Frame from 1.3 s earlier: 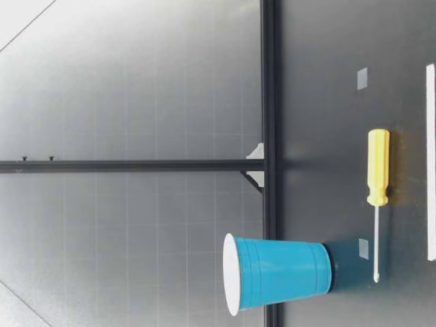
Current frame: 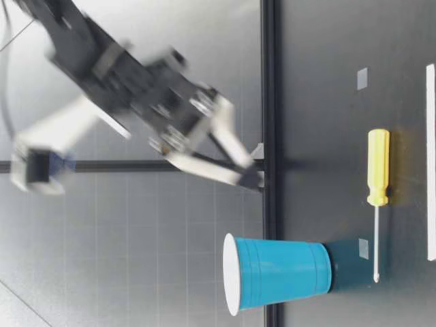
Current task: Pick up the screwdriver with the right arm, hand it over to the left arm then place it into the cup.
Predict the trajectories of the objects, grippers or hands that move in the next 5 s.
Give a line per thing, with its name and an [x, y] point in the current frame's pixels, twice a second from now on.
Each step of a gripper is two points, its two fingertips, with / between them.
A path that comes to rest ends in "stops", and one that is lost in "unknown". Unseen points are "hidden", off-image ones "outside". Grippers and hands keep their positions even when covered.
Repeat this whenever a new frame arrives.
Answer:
yellow-handled screwdriver: [378, 187] [378, 187] [378, 187] [378, 188] [317, 193] [176, 204] [142, 244] [138, 245] [137, 245] [152, 258] [169, 268]
right gripper: [260, 189]/[263, 183] [342, 196]/[333, 192] [387, 200]/[373, 197] [393, 198]/[384, 196] [325, 206]/[323, 202] [166, 221]/[172, 215] [125, 264]/[134, 257] [122, 265]/[131, 258] [121, 265]/[130, 258] [106, 243]/[122, 233] [67, 167]/[93, 165]
left gripper: outside outside outside outside outside outside [63, 319]/[81, 298] [55, 284]/[65, 277] [51, 270]/[59, 269] [68, 272]/[75, 272] [101, 272]/[106, 272]

